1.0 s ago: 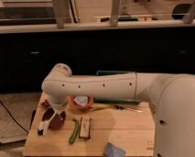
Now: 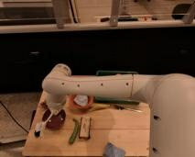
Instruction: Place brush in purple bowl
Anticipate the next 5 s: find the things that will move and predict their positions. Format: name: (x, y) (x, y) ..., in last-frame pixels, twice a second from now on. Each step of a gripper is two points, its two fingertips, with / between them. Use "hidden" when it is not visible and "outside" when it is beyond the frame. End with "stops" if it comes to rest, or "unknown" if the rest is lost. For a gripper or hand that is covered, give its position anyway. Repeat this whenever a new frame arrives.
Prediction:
white dish brush: (43, 124) (42, 125) (42, 126) (44, 122) (47, 118) (51, 115) (54, 114) (55, 115) (55, 115) stops
robot's right gripper: (53, 115)/(52, 114) (52, 115)/(51, 114) (51, 115)/(50, 114) (53, 111)/(52, 110) (58, 108)/(57, 107) (61, 106)/(60, 105) (63, 106)/(62, 105) (63, 107)/(62, 106) (68, 112)/(57, 103) (71, 114)/(55, 101) (71, 114)/(55, 102)

